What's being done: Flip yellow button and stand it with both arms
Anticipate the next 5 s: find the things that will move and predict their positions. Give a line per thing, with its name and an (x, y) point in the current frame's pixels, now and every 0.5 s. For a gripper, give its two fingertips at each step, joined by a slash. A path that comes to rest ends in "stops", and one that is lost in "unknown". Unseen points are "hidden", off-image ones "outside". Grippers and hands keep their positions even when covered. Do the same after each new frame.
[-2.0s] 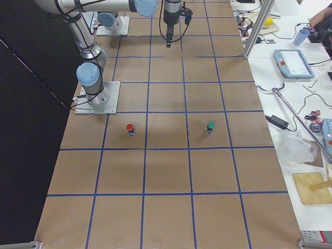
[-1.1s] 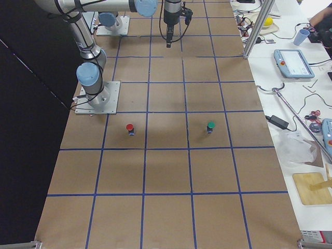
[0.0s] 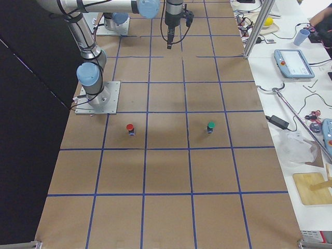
robot's left gripper: outside outside/(179, 3) (173, 3)/(178, 8) (174, 5)/(177, 8) (177, 1)/(180, 3) outside/(185, 0) (187, 2)/(189, 0) outside outside outside outside
robot's right gripper: (170, 39)/(169, 49) (170, 39)/(169, 49) (171, 39)/(169, 49) (171, 39)/(169, 49) (170, 39)/(169, 49) (171, 39)/(169, 50) (173, 39)/(170, 50) (178, 34)/(170, 44) (190, 14)/(176, 24) outside/(182, 6) outside

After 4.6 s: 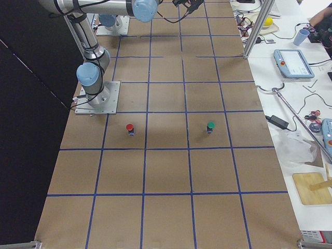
robot's right gripper: outside/(181, 2) outside outside outside outside outside outside outside outside (199, 1)/(193, 6) (191, 32)/(187, 38)

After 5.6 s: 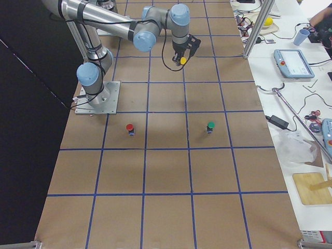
yellow push button: (181, 61) (179, 84) (178, 104) (176, 119) (175, 124) (174, 125) stops
robot's right gripper: (182, 59)/(179, 64) (181, 81)/(178, 85) (177, 106)/(173, 109) (176, 119)/(172, 122) (176, 125)/(172, 128) (174, 124)/(170, 127) (174, 125)/(170, 127) (175, 124)/(168, 128) (176, 117)/(166, 125) (176, 97)/(167, 106) (175, 60)/(170, 70)

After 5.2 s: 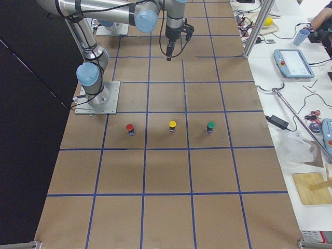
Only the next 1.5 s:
robot's right gripper: (172, 50)/(169, 60) (165, 39)/(163, 49) (163, 36)/(161, 47) (164, 36)/(161, 47)

